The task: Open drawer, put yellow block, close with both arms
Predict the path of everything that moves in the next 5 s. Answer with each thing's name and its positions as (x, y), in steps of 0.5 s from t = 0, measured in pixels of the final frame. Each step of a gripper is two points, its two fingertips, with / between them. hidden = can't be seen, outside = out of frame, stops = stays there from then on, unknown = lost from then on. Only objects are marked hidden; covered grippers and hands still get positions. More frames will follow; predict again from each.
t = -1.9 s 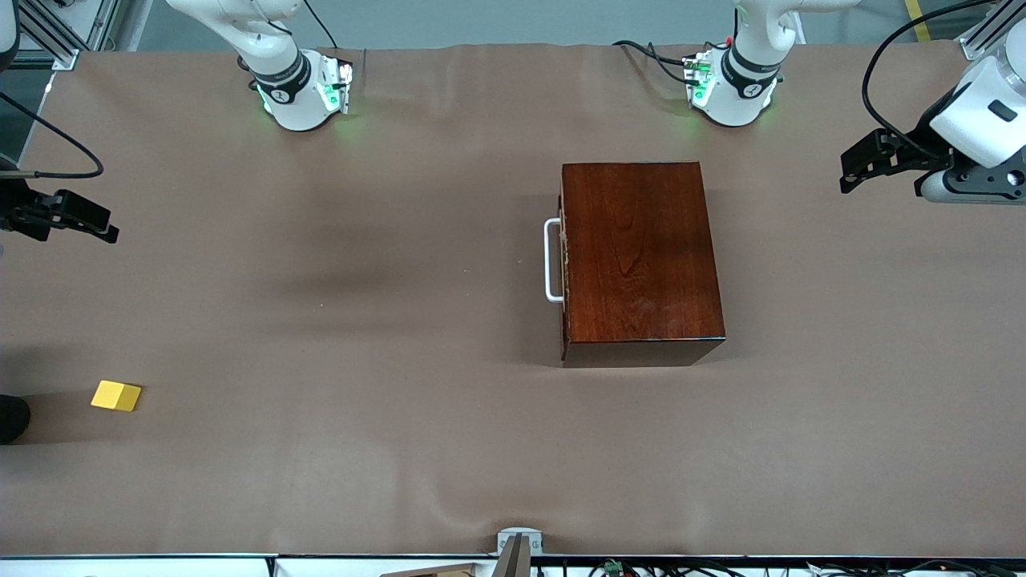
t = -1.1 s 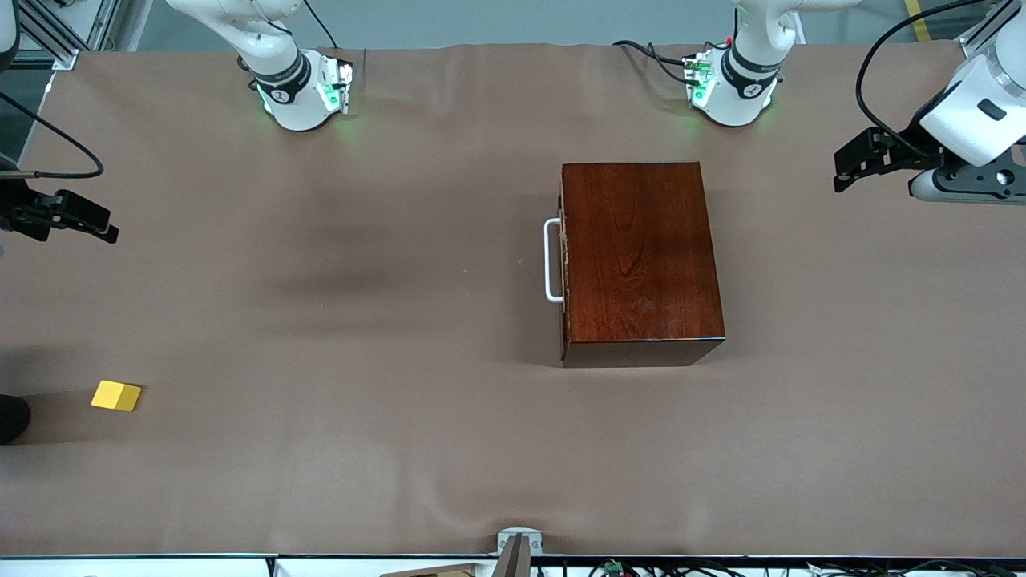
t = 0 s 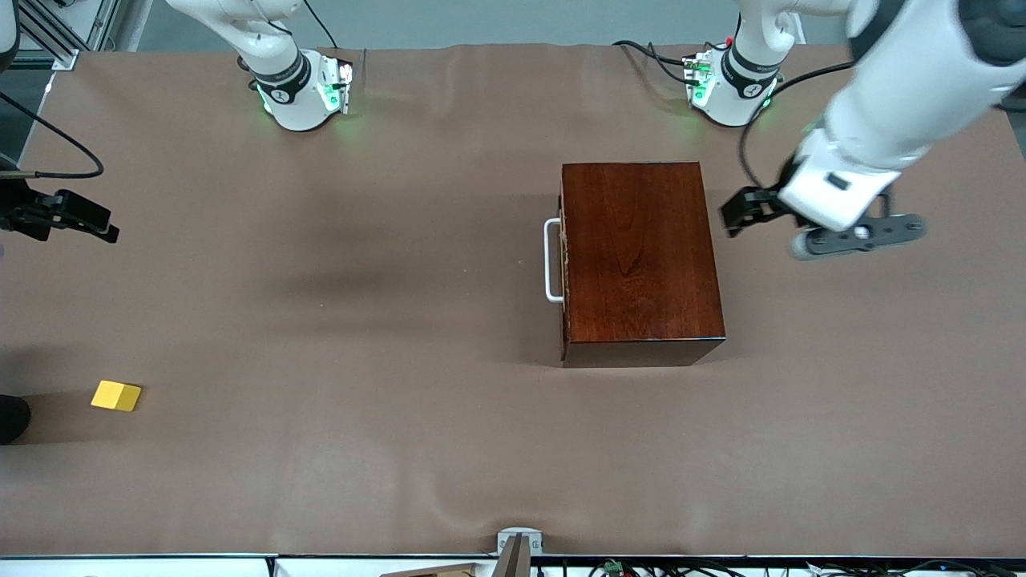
wooden drawer with white handle: (628, 263) (628, 263) (628, 263) (628, 263) (628, 263) (628, 263) (628, 263) (624, 263) (602, 263) (575, 263) (554, 263)
robot's left gripper: (732, 232)/(795, 222) (611, 234)/(669, 223) (518, 242)/(572, 235) (491, 242)/(540, 239) (498, 250)/(544, 246) (511, 258)/(555, 253) (505, 268)/(548, 261) (501, 269)/(544, 259) (477, 267)/(521, 259) (449, 265)/(494, 260) (427, 259)/(473, 259)

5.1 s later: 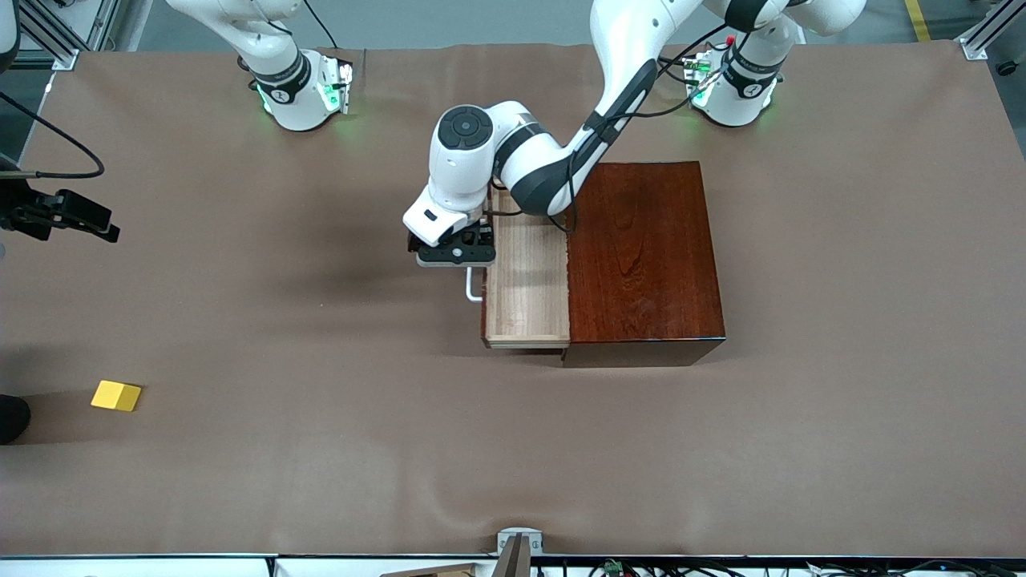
yellow block: (115, 396) (115, 396) (115, 396) (115, 396) (115, 396) (113, 393) (109, 387) (105, 380) (123, 326) (228, 296) (376, 295)
robot's left gripper: (424, 258)/(469, 258) (406, 255)/(451, 258) (394, 268)/(444, 269) (504, 334)/(556, 319) (683, 374)/(734, 351) (790, 355)/(844, 337) (824, 307)/(882, 298) (816, 256)/(874, 251) (818, 231)/(880, 231) (837, 224)/(904, 226) (837, 226)/(905, 229)
robot's right gripper: (51, 234)/(114, 236) (50, 234)/(114, 236) (7, 236)/(73, 235) outside outside/(48, 360) (69, 381)/(109, 394) (99, 394)/(133, 404) (84, 384)/(108, 390) (43, 317)/(74, 322) (214, 300)/(245, 305) (412, 296)/(443, 298)

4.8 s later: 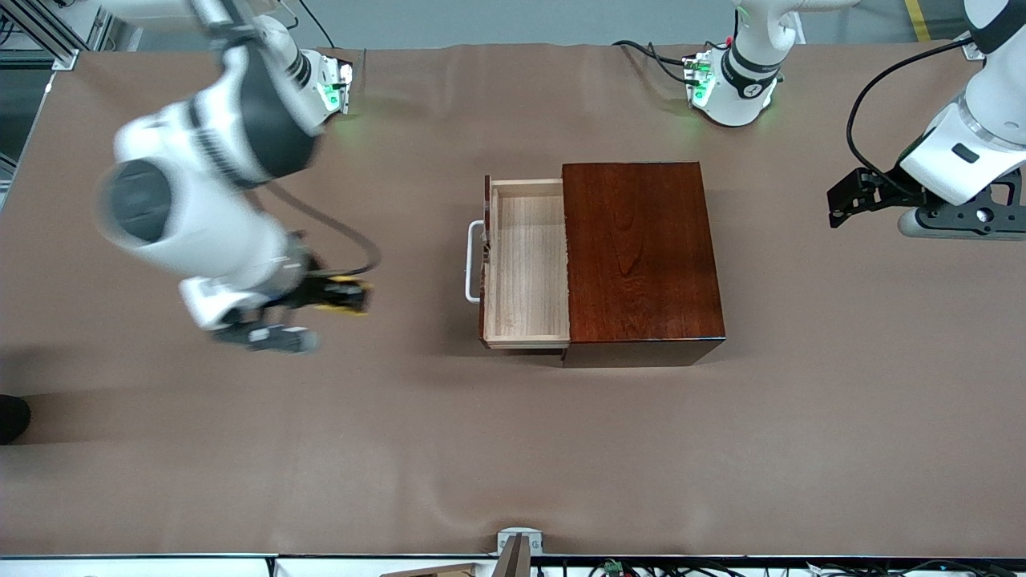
yellow block: (341, 295) (418, 295) (494, 295) (529, 300) stops
robot's left gripper: (835, 223)/(902, 226) (840, 228)/(909, 232) (840, 229)/(909, 232) (839, 229)/(909, 232) (837, 231)/(906, 234) (837, 226)/(908, 230) (815, 220)/(885, 227) (782, 250)/(844, 256) (657, 256)/(713, 246) (570, 248)/(621, 228) (490, 254)/(535, 231)
robot's right gripper: (327, 302)/(358, 306) (465, 292)/(496, 292) (499, 305)/(528, 303) (514, 312)/(542, 309) (506, 309)/(551, 306) (453, 271)/(506, 271) (227, 268)/(285, 272) (83, 260)/(141, 268) (65, 240)/(124, 246) (67, 227)/(126, 233) (71, 224)/(130, 229)

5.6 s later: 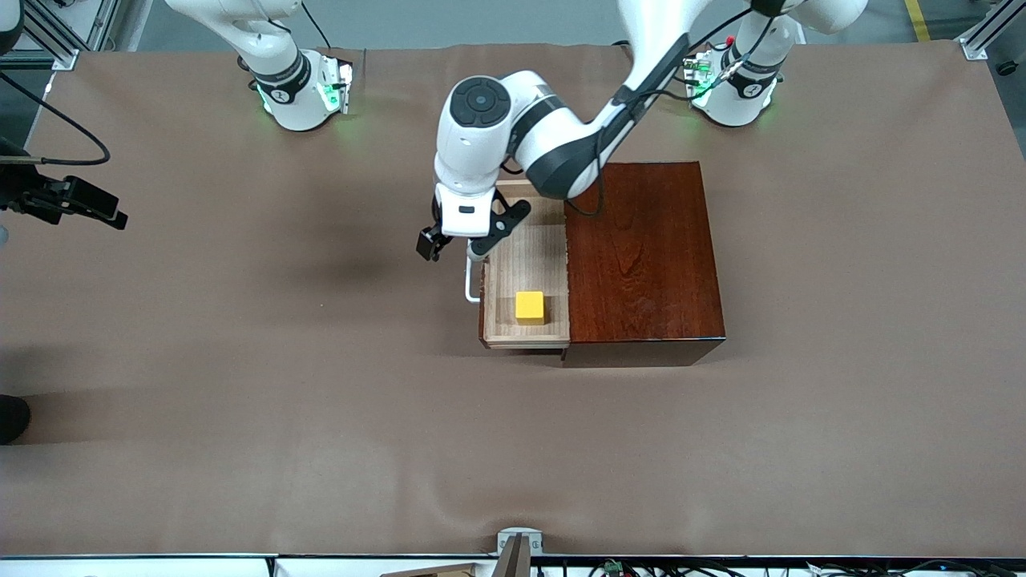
yellow block: (529, 306) (529, 306) (529, 306) (541, 307) (558, 308) hidden hidden hidden hidden hidden hidden
wooden drawer with white handle: (550, 263) (550, 263) (550, 263) (561, 263) (584, 263) (628, 263) stops
robot's left gripper: (433, 257)/(467, 227) (441, 268)/(458, 230) (459, 260)/(471, 220) (471, 261)/(480, 219) (507, 267)/(508, 224) (561, 284)/(554, 239) (562, 284)/(555, 239) (547, 268)/(550, 220) (658, 327)/(671, 273) (787, 330)/(809, 276) (866, 277)/(904, 237)

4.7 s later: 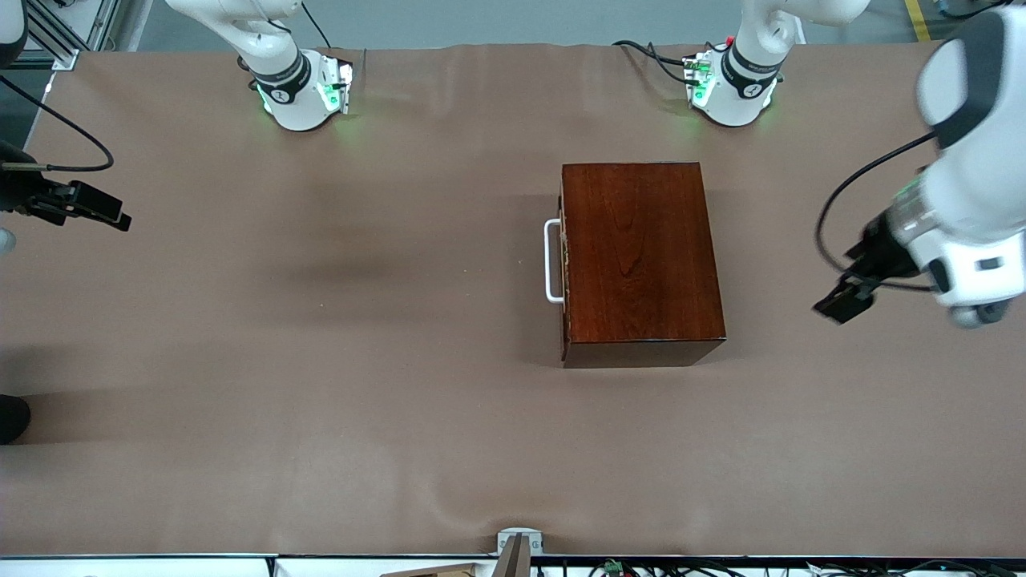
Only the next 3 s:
robot's left gripper: (820, 312)/(849, 262) (880, 257)/(922, 223) (868, 221)/(926, 206) (848, 193)/(916, 194) (843, 174)/(913, 177) stops

